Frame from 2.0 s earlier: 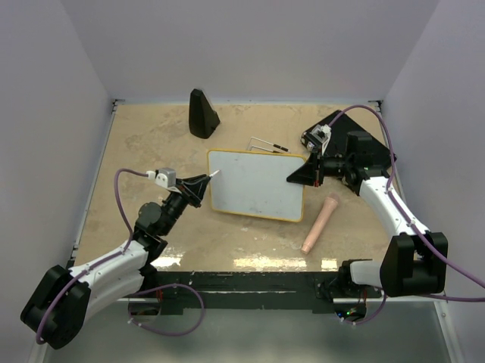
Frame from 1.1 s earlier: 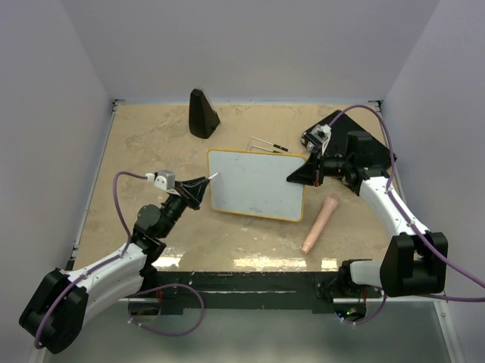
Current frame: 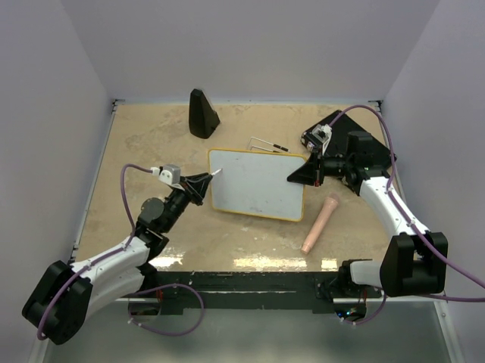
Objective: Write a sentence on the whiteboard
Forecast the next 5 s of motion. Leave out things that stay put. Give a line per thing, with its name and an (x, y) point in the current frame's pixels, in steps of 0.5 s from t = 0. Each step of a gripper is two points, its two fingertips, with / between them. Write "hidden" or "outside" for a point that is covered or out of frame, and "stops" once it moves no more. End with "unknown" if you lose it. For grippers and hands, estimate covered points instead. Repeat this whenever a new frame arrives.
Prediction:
white marker with red tip: (208, 178) (208, 182) (209, 184) (210, 185) (210, 185) (212, 185) (213, 186) (212, 188) (212, 185) stops
robot's left gripper: (209, 174)/(211, 175) (208, 178)/(210, 179) (208, 187)/(210, 188) (211, 185)/(213, 186) (211, 181)/(213, 182) (212, 182)/(214, 183) (214, 182)/(216, 183) (214, 185)/(215, 186) (212, 183)/(214, 184) (214, 180)/(216, 181) (214, 179)/(215, 180)

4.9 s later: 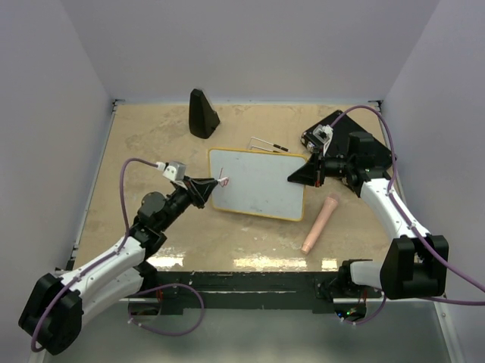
white marker with red tip: (213, 182) (212, 185) (211, 188) (215, 188) (215, 185) (216, 187) (218, 186) (220, 182) (221, 184) stops
robot's left gripper: (214, 179)/(216, 180) (212, 182)/(214, 183) (212, 185)/(214, 186) (218, 189)/(220, 189) (217, 182)/(219, 183) (217, 183)/(219, 184) (218, 186)/(220, 187) (222, 179)/(224, 179) (220, 178)/(222, 179) (222, 183)/(224, 184) (225, 182)/(226, 183)

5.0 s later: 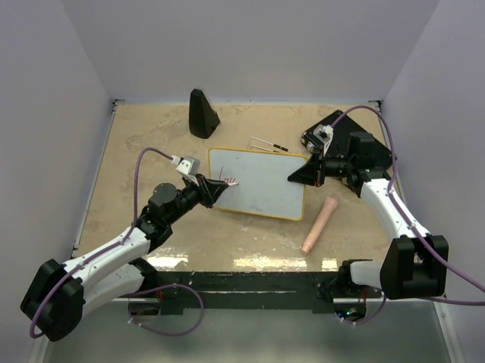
white marker with red tip: (224, 186) (222, 183) (221, 184) (220, 183) (218, 182) (215, 186) (216, 193) (223, 197) (225, 195) (224, 189) (224, 182)
robot's left gripper: (225, 183)/(226, 183) (223, 180)/(225, 180) (222, 182)/(224, 182) (226, 188)/(228, 189) (227, 181)/(228, 182) (216, 183)/(217, 184) (215, 189)/(217, 190) (226, 196)/(227, 197) (226, 192)/(227, 193) (224, 186)/(225, 187) (226, 179)/(228, 180)

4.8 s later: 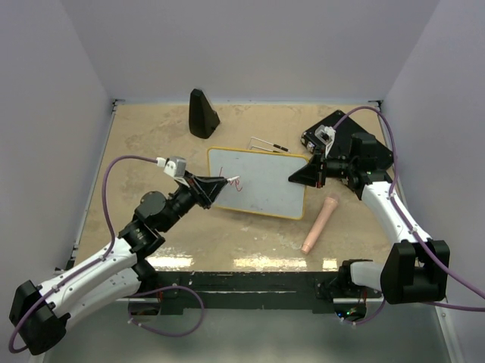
white marker with red tip: (223, 181) (227, 185) (228, 188) (228, 188) (229, 188) stops
robot's left gripper: (224, 179)/(226, 179) (229, 183)/(231, 184) (230, 185)/(231, 186) (230, 185)/(231, 186) (231, 186)/(233, 187) (232, 185)/(233, 186) (233, 184)/(235, 185) (233, 183)/(235, 184) (233, 182)/(235, 183) (233, 184)/(235, 185) (233, 186)/(235, 187)

